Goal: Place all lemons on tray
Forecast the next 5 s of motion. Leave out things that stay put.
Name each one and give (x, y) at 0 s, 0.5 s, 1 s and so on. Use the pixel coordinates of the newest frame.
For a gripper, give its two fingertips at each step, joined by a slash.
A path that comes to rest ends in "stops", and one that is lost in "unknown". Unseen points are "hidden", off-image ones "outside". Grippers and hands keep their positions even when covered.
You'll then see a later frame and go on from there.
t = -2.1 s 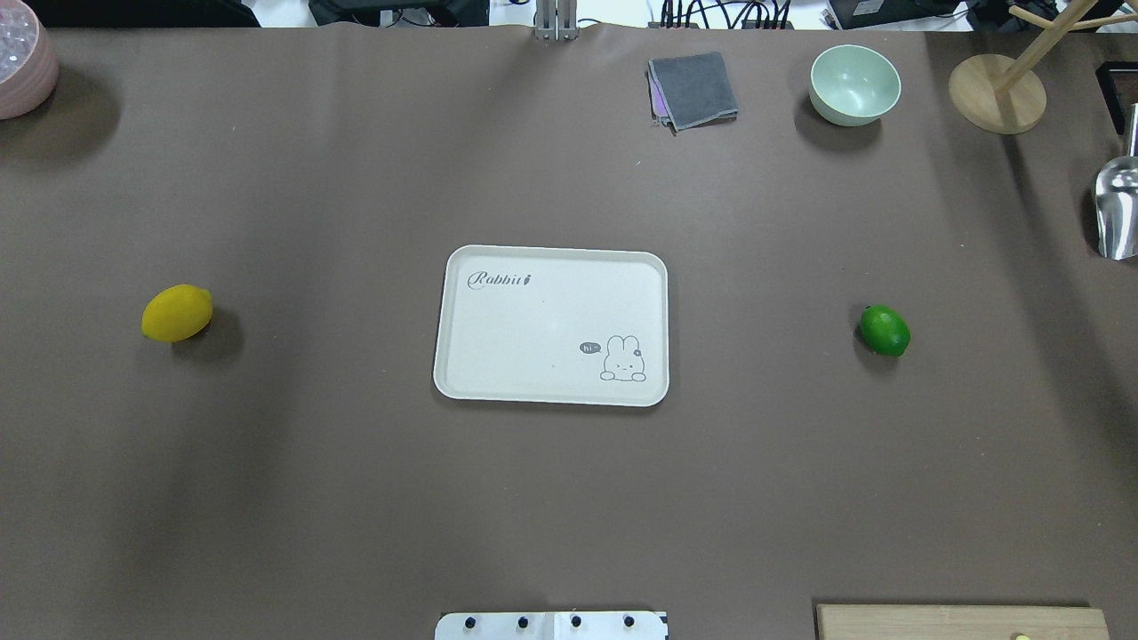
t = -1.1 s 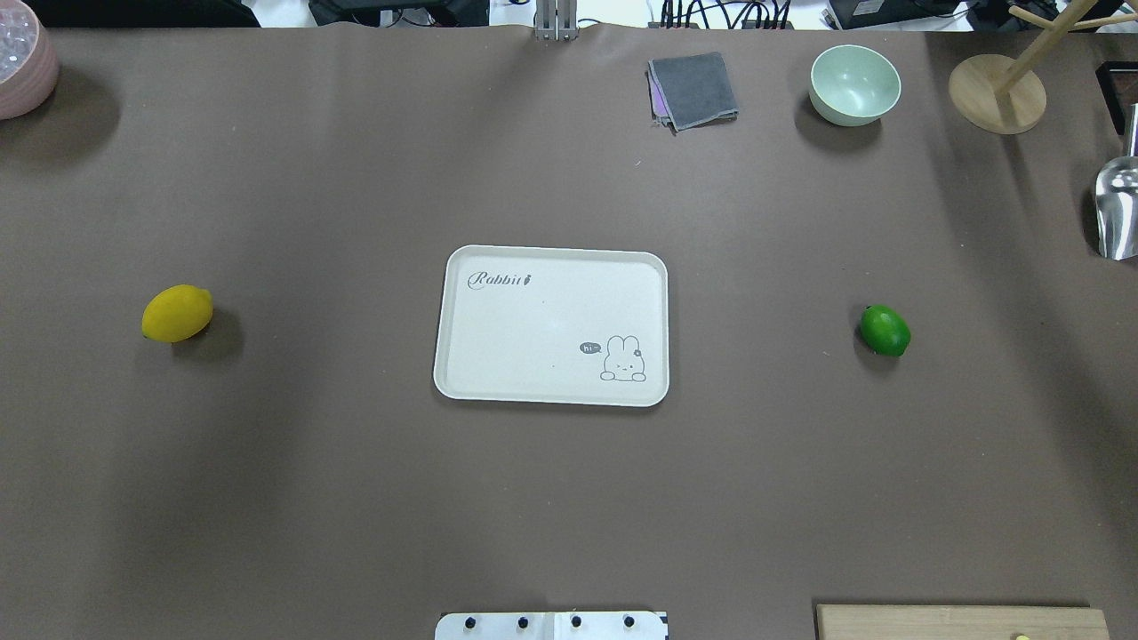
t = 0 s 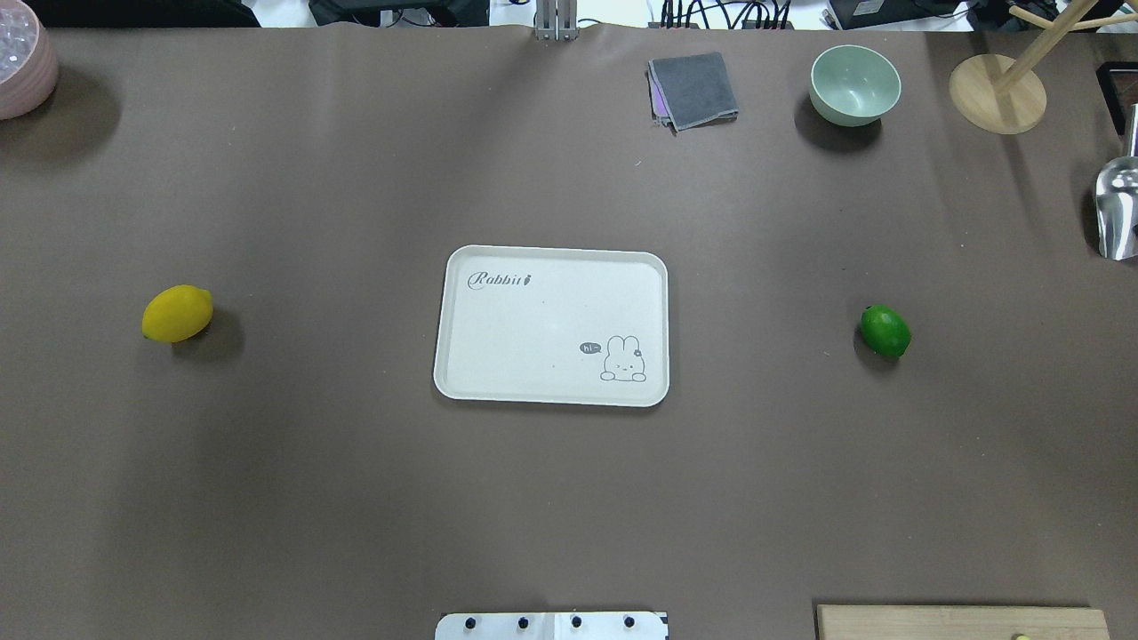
robot's left gripper: outside outside/(66, 279) (57, 297)/(130, 294) (118, 293)/(187, 289) (144, 279)/(208, 278) (154, 274)/(216, 273) (155, 275)/(216, 273) (134, 292)/(195, 290) (149, 314)/(211, 309) stops
robot's right gripper: outside (978, 303)/(1058, 284) (891, 296)/(958, 278) (882, 277)/(947, 261) (879, 271)/(941, 255) (884, 280)/(948, 267) (888, 338)/(956, 329) (865, 363)/(932, 352) (865, 354)/(929, 342) (864, 347)/(927, 334) (862, 344)/(917, 332)

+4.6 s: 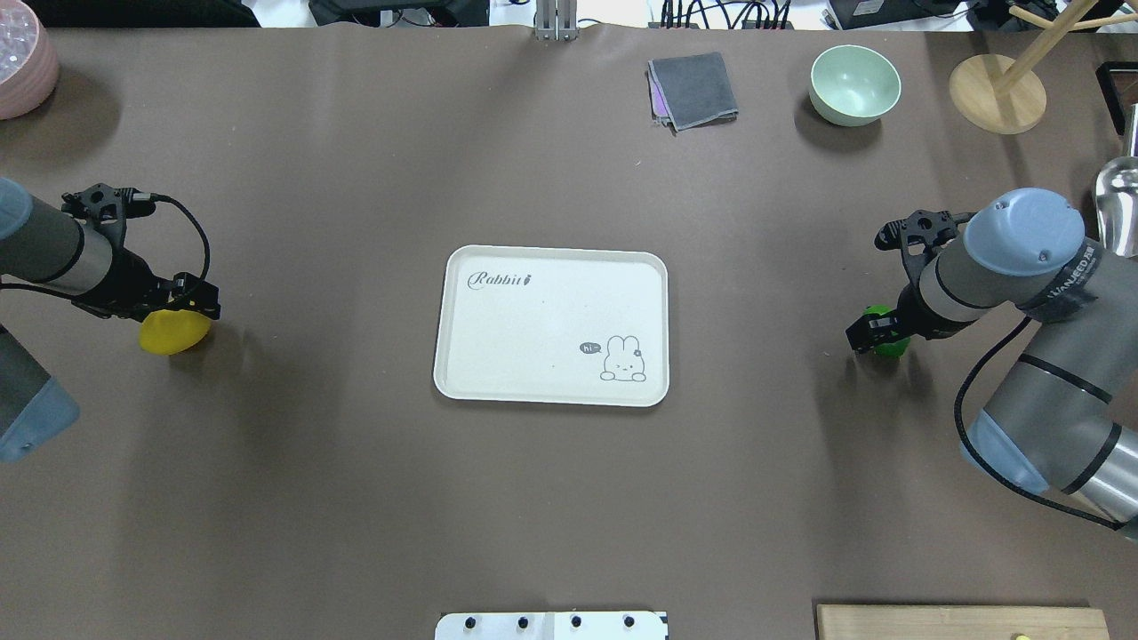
yellow lemon: (176, 327) (176, 326) (176, 324) (225, 307) (316, 278) (407, 248) (454, 290) (477, 333) (480, 348) stops
green lime: (884, 331) (894, 311) (904, 292) (857, 266) (762, 234) (666, 202) (639, 252) (635, 309) (637, 339) (630, 346) (626, 347)
robot's left gripper: (153, 316)/(215, 311) (157, 317)/(213, 313) (163, 322)/(215, 317) (174, 273)/(236, 266) (282, 176)/(353, 164) (377, 220)/(441, 208) (430, 291)/(485, 280) (458, 332)/(510, 320) (454, 341)/(505, 330) (457, 340)/(507, 329) (440, 338)/(504, 325)
robot's right gripper: (863, 346)/(925, 333) (864, 341)/(906, 332) (876, 322)/(913, 316) (879, 244)/(923, 241) (783, 156)/(833, 154) (635, 197)/(681, 196) (604, 265)/(645, 263) (616, 331)/(655, 328) (620, 350)/(658, 348) (619, 353)/(658, 351) (603, 346)/(669, 344)

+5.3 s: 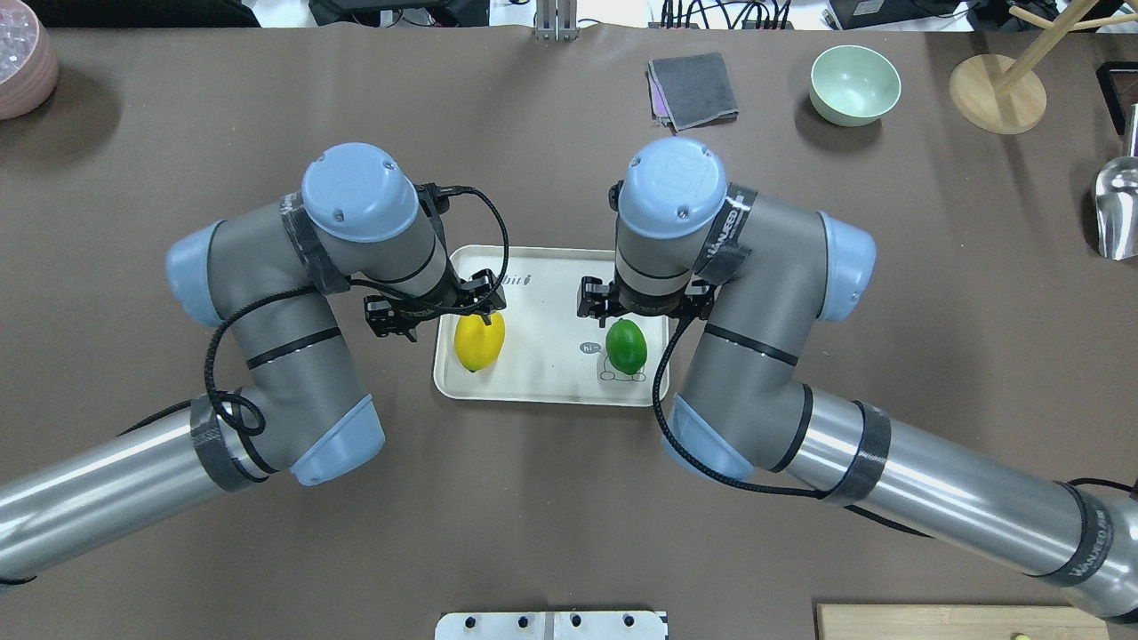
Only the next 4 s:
robot's left gripper: (414, 331)/(481, 317) (255, 255)/(335, 248) (24, 183)/(107, 189) outside outside outside outside outside outside
robot's right gripper: (609, 322)/(679, 323) (743, 262)/(826, 260) (966, 219)/(1052, 204) outside outside outside outside outside outside

